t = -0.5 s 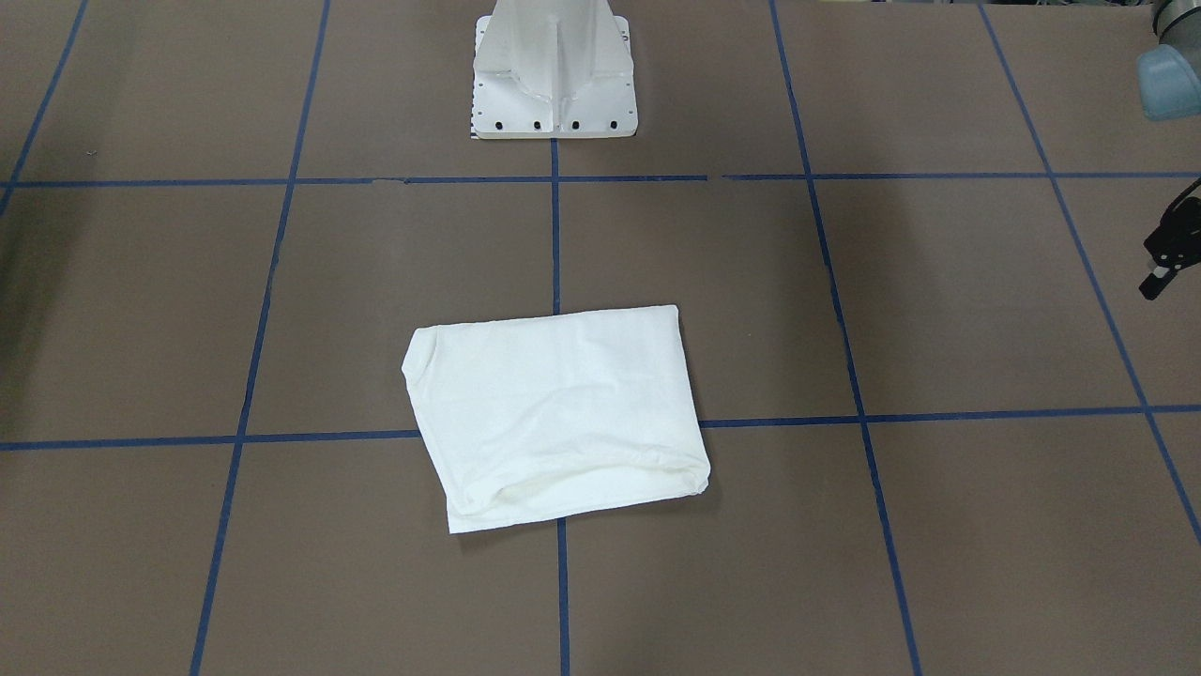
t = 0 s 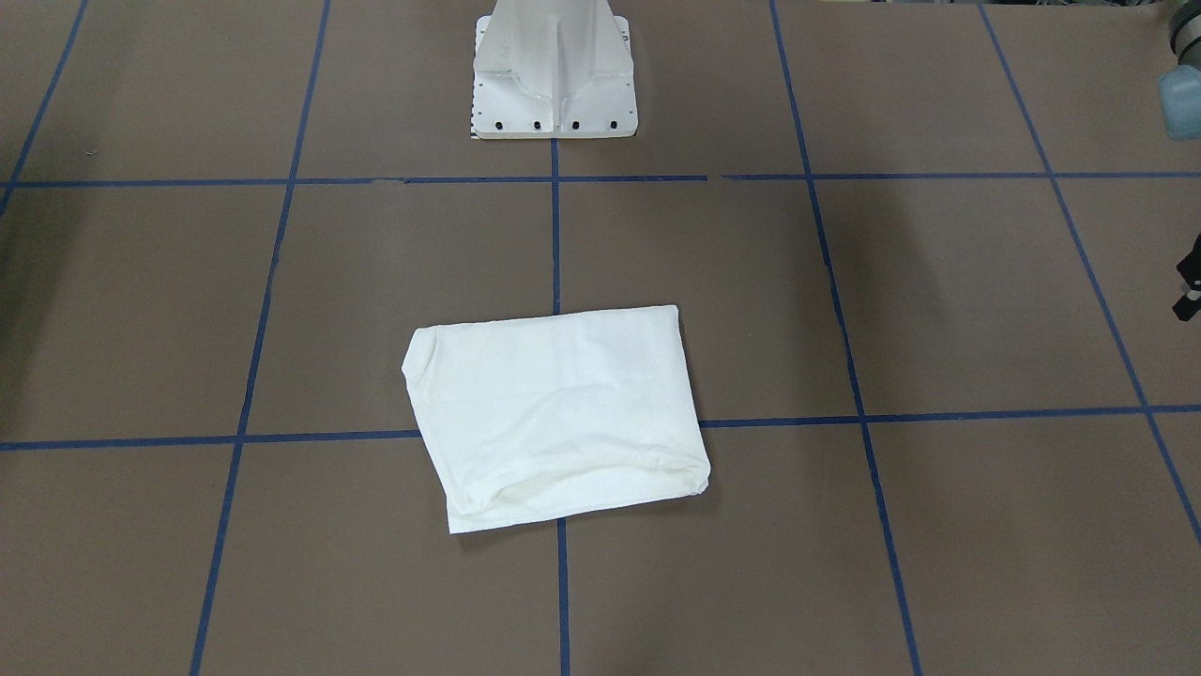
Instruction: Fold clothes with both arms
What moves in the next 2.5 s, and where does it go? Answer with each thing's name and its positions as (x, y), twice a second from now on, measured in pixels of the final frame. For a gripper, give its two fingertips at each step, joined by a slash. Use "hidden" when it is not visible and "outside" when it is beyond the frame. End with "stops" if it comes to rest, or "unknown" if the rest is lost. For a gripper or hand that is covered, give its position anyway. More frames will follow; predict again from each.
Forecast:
robot's left gripper: outside/(1195, 316) outside outside outside outside outside

